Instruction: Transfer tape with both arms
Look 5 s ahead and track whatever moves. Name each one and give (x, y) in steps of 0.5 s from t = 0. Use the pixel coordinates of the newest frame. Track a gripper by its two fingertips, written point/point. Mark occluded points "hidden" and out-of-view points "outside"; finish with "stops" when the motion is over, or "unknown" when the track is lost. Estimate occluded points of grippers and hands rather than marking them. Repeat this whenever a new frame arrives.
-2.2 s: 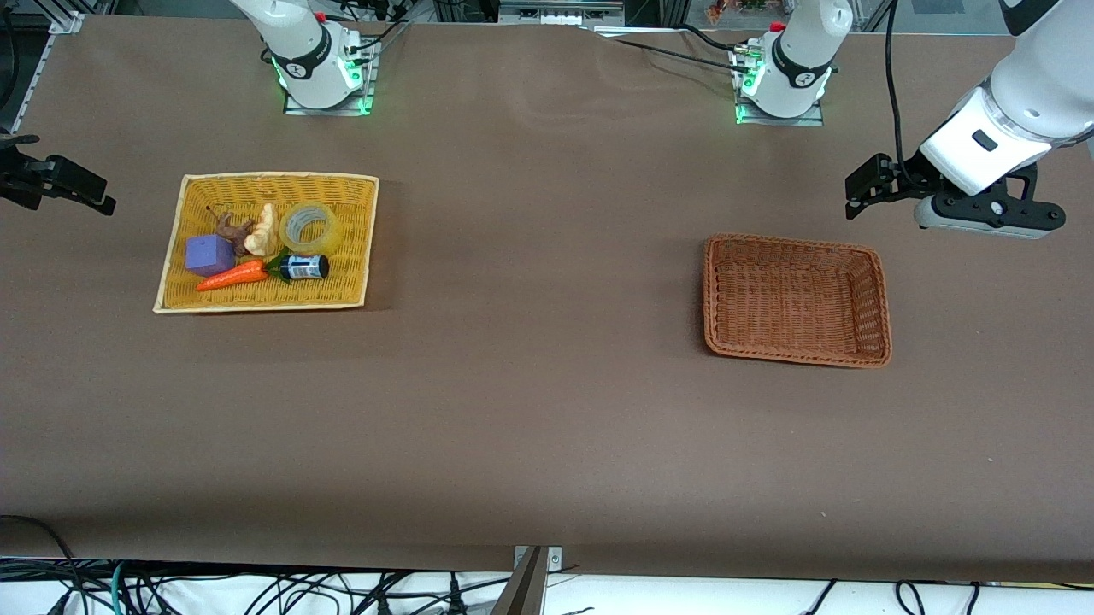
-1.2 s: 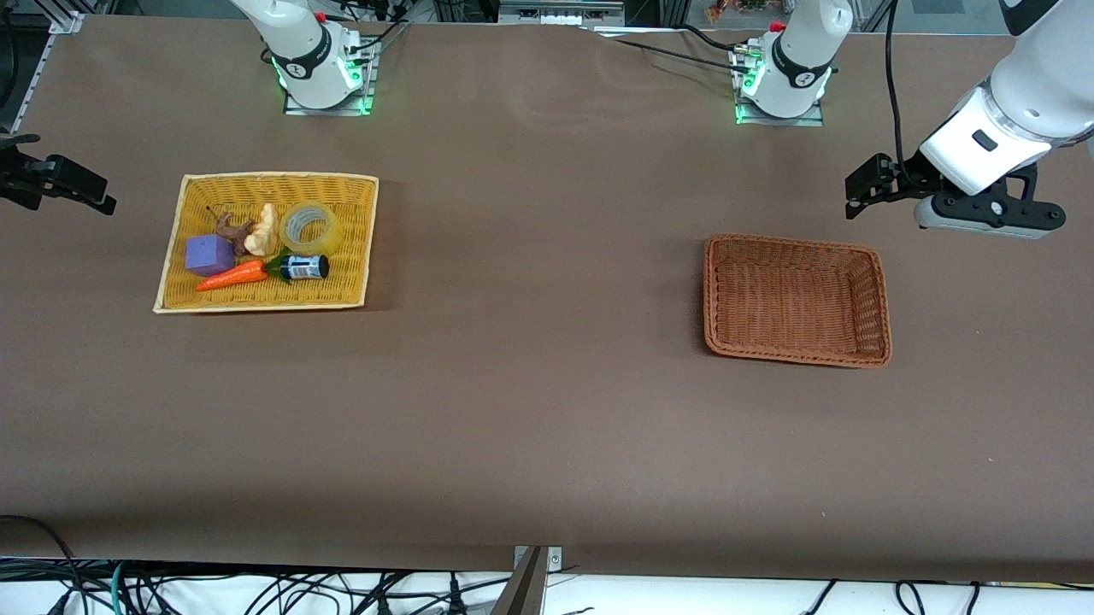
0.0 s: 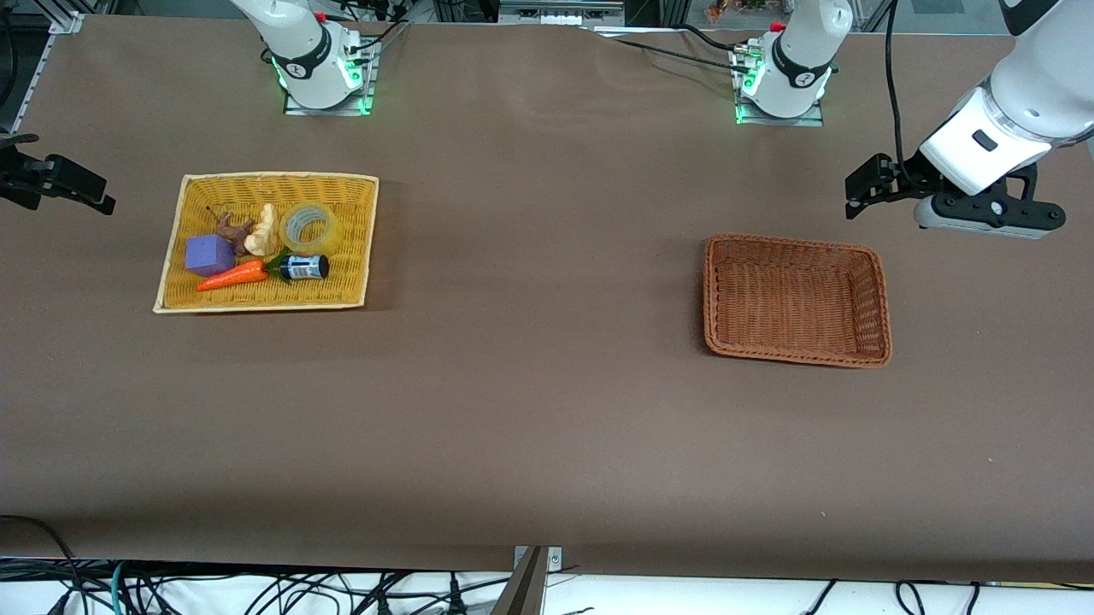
yellow tape roll: (309, 227) (309, 227) (309, 227) (309, 227) (309, 227) (310, 228) (312, 229) (314, 230) (309, 231) (356, 231) (424, 244)
robot's right gripper: (40, 203)/(108, 208) (40, 203)/(108, 207) (67, 221)/(131, 225) (187, 250)/(238, 257) (287, 229)/(331, 237) (301, 227)/(342, 234) (311, 225)/(351, 231) (323, 226)/(349, 229) (328, 230)/(338, 231) (348, 230)/(360, 232) (494, 245)/(504, 248)

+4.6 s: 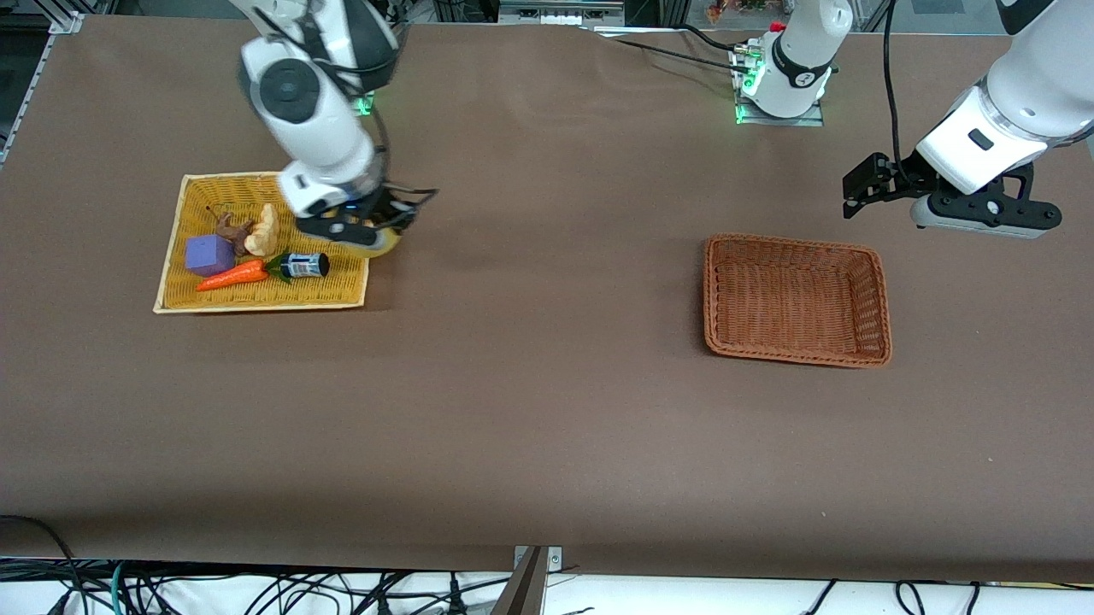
yellow tape roll: (371, 231) (440, 248) (510, 266) (538, 273) stops
robot's left gripper: (848, 212)/(917, 222) (848, 212)/(917, 222) (848, 212)/(917, 222) (848, 212)/(917, 222) (848, 212)/(917, 222) (846, 209)/(915, 219) (775, 187)/(837, 204) (683, 220)/(735, 241) (569, 232)/(615, 243) (540, 255)/(582, 266) (551, 276)/(579, 284)
robot's right gripper: (386, 229)/(398, 231) (518, 252)/(529, 256) (559, 273)/(569, 277) (555, 276)/(565, 280) (549, 274)/(568, 282) (531, 280)/(573, 295) (342, 326)/(400, 328) (105, 296)/(171, 293) (46, 237)/(115, 233) (38, 233)/(110, 230) (9, 210)/(82, 216)

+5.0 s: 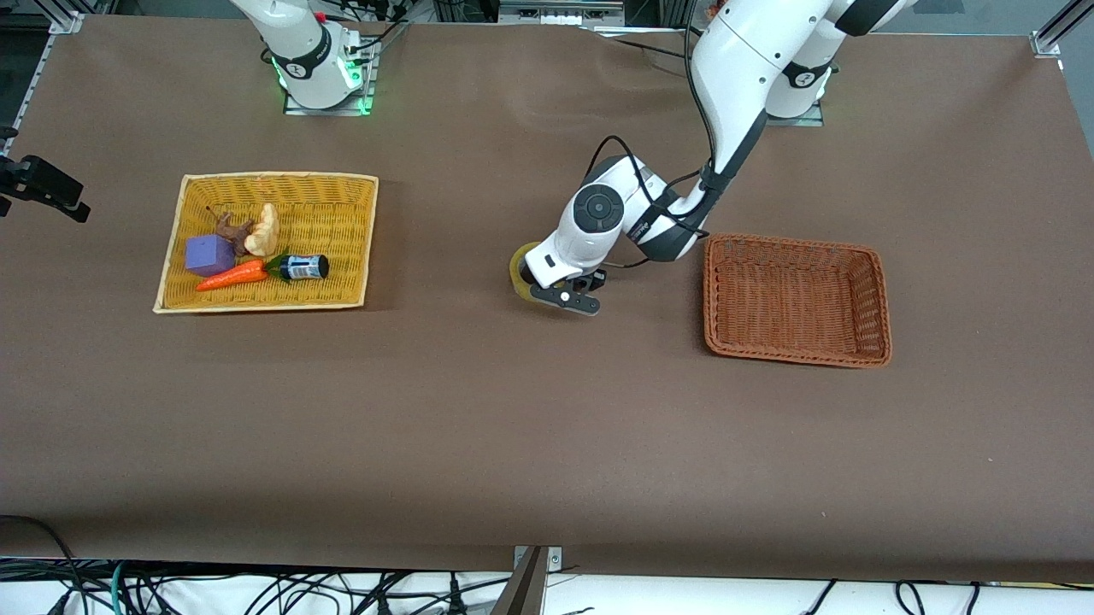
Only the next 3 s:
yellow tape roll: (538, 272) (546, 282) (628, 272) (729, 283) (774, 294) stops
robot's left gripper: (552, 276)/(578, 284) (566, 283)/(576, 285) (651, 274)/(663, 275) (778, 281)/(790, 285) (790, 296)/(817, 306) (771, 260)/(828, 282) (849, 222)/(925, 236)
robot's right gripper: (9, 210)/(83, 216) (28, 219)/(98, 225) (32, 222)/(102, 227) stops

